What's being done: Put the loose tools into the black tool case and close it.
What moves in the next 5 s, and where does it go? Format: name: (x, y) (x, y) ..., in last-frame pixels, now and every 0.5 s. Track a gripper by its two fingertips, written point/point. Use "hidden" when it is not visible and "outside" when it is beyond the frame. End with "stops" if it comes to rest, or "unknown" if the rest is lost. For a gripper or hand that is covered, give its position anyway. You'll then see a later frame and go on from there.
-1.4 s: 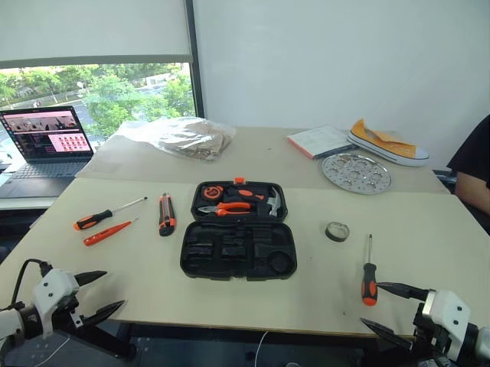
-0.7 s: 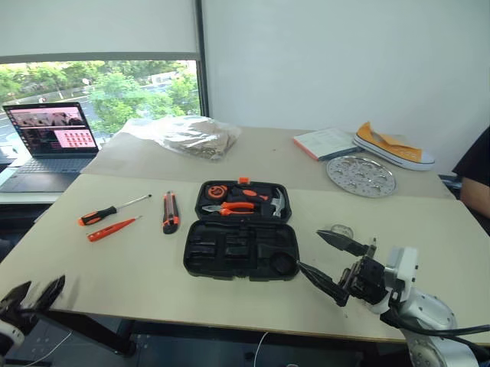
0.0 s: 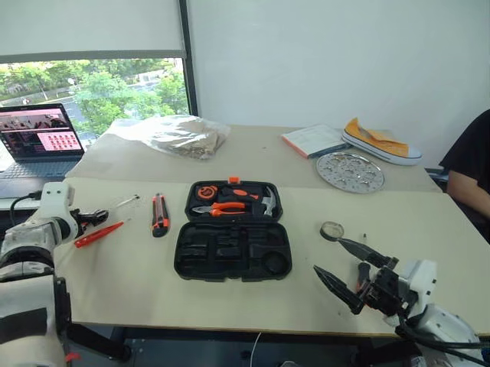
black and orange screwdriver: (96, 213) (96, 214) (96, 215) (104, 214) (108, 214) (142, 195) (190, 210) (217, 224) (219, 226) stops
orange voltage tester pen: (100, 234) (100, 234) (100, 233) (104, 232) (105, 234) (109, 233) hidden (109, 233) hidden hidden (113, 230)
left gripper: (106, 212)/(109, 214) (105, 206)/(109, 207) (105, 201)/(109, 201) (110, 211)/(115, 214) (111, 216)/(115, 219) (149, 189)/(150, 195) (197, 203)/(197, 213) (222, 220)/(220, 229) (222, 224)/(220, 231) (220, 223)/(219, 230) (230, 221)/(229, 229)
right gripper: (337, 239)/(313, 266) (344, 241)/(318, 268) (350, 244)/(323, 269) (360, 246)/(330, 270) (368, 247)/(335, 270) (365, 240)/(336, 268) (346, 233)/(323, 266) (336, 235)/(316, 269) (336, 240)/(315, 272) (335, 241)/(313, 271) (332, 241)/(310, 272)

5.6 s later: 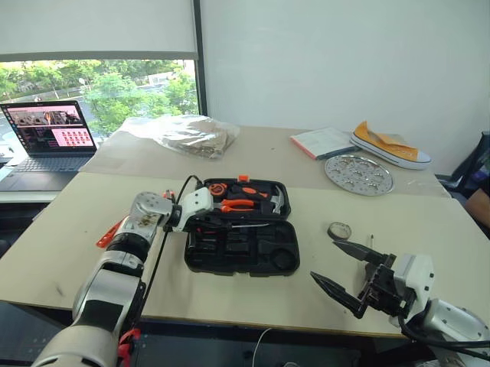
black and orange screwdriver: (223, 229) (225, 229) (224, 229) (224, 229) (221, 230) (216, 230) stops
black and orange screwdriver: (371, 277) (370, 277) (367, 275) (366, 274) (360, 262) (342, 230) (284, 219) (249, 231) (246, 234) (248, 236) (249, 237)
orange voltage tester pen: (115, 231) (117, 231) hidden (110, 234) (106, 236) (100, 240) (97, 239) (98, 237) (95, 239) stops
orange and black utility knife: (170, 211) (171, 212) (166, 213) (166, 213) (162, 214) (156, 216) stops
roll of black tape: (339, 232) (339, 232) (335, 230) (334, 230) (332, 229) (325, 227) hidden (331, 226) hidden (327, 225) (328, 226)
black tool case: (243, 228) (243, 228) (238, 229) (238, 229) (235, 229) (229, 229) stops
left gripper: (233, 223)/(231, 229) (231, 224)/(229, 229) (182, 230)/(186, 255) (168, 242)/(174, 274) (183, 241)/(188, 274) (182, 241)/(189, 273) (172, 241)/(184, 271) (160, 241)/(175, 267) (157, 239)/(173, 266) (151, 240)/(169, 266) (128, 248)/(149, 270)
right gripper: (332, 242)/(310, 272) (334, 244)/(311, 273) (417, 291)/(381, 308) (409, 293)/(373, 299) (362, 254)/(338, 259) (341, 225)/(331, 236) (285, 215)/(284, 227) (253, 227)/(254, 236) (250, 224)/(251, 235) (244, 211)/(245, 224) (245, 208)/(244, 223)

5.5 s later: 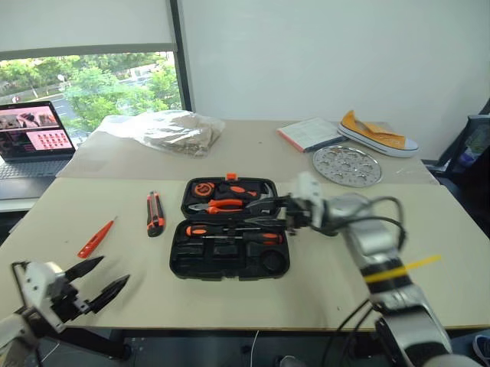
orange voltage tester pen: (96, 239) (100, 238) (100, 239) (122, 238) (180, 236) (207, 239) (210, 242) stops
left gripper: (104, 256)/(129, 275) (45, 264)/(79, 267) (79, 235)/(99, 237) (124, 235)/(127, 239) (178, 231)/(178, 239) (204, 234)/(202, 243) (207, 237)/(205, 247) (208, 236)/(207, 247) (207, 232)/(206, 242) (194, 232)/(195, 239) (140, 236)/(152, 249)
right gripper: (245, 206)/(243, 221) (299, 217)/(286, 249) (303, 209)/(290, 244) (304, 209)/(289, 244) (309, 215)/(295, 250) (312, 219)/(296, 253) (314, 221)/(296, 255) (314, 222)/(296, 255) (313, 224)/(296, 258) (316, 224)/(299, 257) (322, 226)/(304, 258)

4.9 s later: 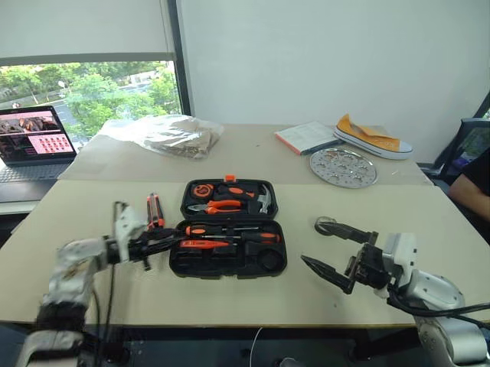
black and orange screwdriver: (214, 230) (223, 228) (224, 228) (223, 229) stops
orange and black utility knife: (155, 215) (166, 212) (166, 209) (164, 206) (161, 203) (218, 257) (221, 260) stops
left gripper: (184, 231)/(186, 237) (95, 245)/(123, 252) (106, 233)/(130, 241) (133, 216)/(148, 225) (161, 200)/(166, 209) (212, 250)/(211, 267) (216, 247)/(214, 268) (221, 237)/(215, 266) (224, 242)/(220, 261) (227, 248)/(226, 255) (218, 245)/(219, 256)
right gripper: (318, 223)/(301, 256) (324, 224)/(306, 256) (324, 224)/(306, 256) (324, 225)/(306, 256) (324, 225)/(305, 257) (323, 230)/(305, 261) (329, 230)/(309, 263) (329, 228)/(309, 261) (329, 231)/(309, 263) (329, 233)/(309, 264) (331, 232)/(313, 262)

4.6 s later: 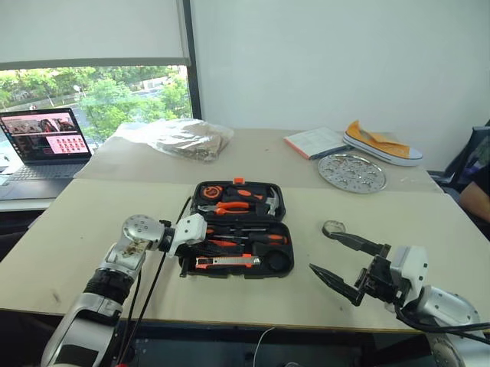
black and orange screwdriver: (221, 230) (220, 231) (219, 231) (218, 232) (217, 231) (220, 231) (219, 231) (220, 232) (214, 234) (216, 238) (221, 244)
black and orange screwdriver: (255, 239) (253, 239) (253, 240) (253, 240) (253, 239) (256, 239) (253, 239) (255, 241) (249, 241) (252, 246) (258, 255)
orange voltage tester pen: (214, 243) (212, 244) (211, 245) (211, 246) (210, 245) (213, 245) (211, 245) (212, 247) (206, 248) (208, 253) (212, 260)
orange and black utility knife: (223, 261) (221, 263) (221, 264) (220, 265) (220, 265) (222, 264) (220, 264) (221, 266) (216, 267) (218, 273) (221, 282)
roll of black tape: (334, 229) (332, 229) (332, 229) (332, 229) (325, 230) (276, 251) (276, 258) (277, 264) (272, 265) (275, 271) (281, 282)
black tool case: (237, 230) (235, 231) (234, 231) (234, 232) (234, 230) (237, 230) (234, 230) (235, 232) (229, 233) (231, 237) (236, 245)
left gripper: (227, 249)/(227, 254) (215, 244)/(217, 256) (201, 237)/(206, 259) (186, 231)/(194, 262) (191, 236)/(197, 266) (191, 240)/(197, 274) (189, 243)/(197, 275) (167, 219)/(179, 243) (171, 217)/(177, 223) (174, 219)/(180, 223) (169, 221)/(180, 228)
right gripper: (329, 233)/(309, 265) (332, 231)/(314, 261) (336, 228)/(320, 255) (339, 226)/(326, 250) (321, 230)/(319, 238) (273, 255)/(269, 264) (276, 260)/(272, 269) (290, 235)/(292, 259) (285, 221)/(285, 229) (287, 224)/(286, 231) (306, 233)/(302, 246)

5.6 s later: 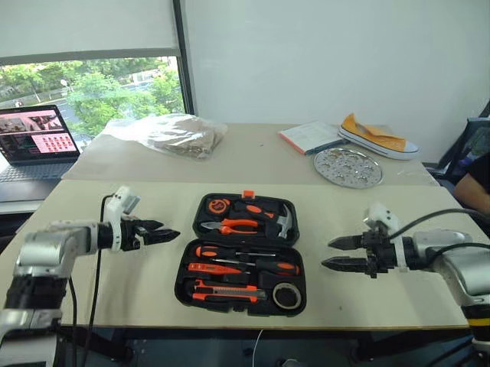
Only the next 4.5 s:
black and orange screwdriver: (264, 265) (262, 264) (264, 261) (271, 260) (273, 258) (270, 256) (268, 255) (267, 256) hidden hidden
orange voltage tester pen: (217, 269) (216, 268) (218, 266) (227, 274) (230, 275) (227, 270) (224, 266) (222, 263) hidden hidden
orange and black utility knife: (225, 292) (225, 290) (228, 288) (241, 294) (245, 295) (242, 290) (237, 287) (232, 284) hidden hidden
roll of black tape: (287, 296) (287, 293) (289, 290) (302, 285) (306, 281) (302, 278) (297, 278) (292, 281) hidden hidden
black tool case: (243, 255) (242, 253) (244, 251) (250, 253) (251, 251) (248, 248) (248, 251) (248, 258) (250, 271) (253, 271)
left gripper: (164, 224)/(181, 233) (177, 223)/(188, 231) (189, 222)/(193, 226) (180, 220)/(185, 224) (180, 222)/(184, 226) (196, 224)/(197, 230) (192, 226)/(194, 231) (185, 231)/(191, 235) (168, 248)/(175, 267) (203, 225)/(204, 228)
right gripper: (328, 244)/(321, 263) (312, 227)/(303, 237) (290, 222)/(289, 226) (291, 218)/(290, 222) (288, 216)/(288, 219) (286, 216)/(286, 219) (294, 221)/(291, 225) (308, 230)/(301, 235) (323, 255)/(318, 274) (311, 313)/(311, 316)

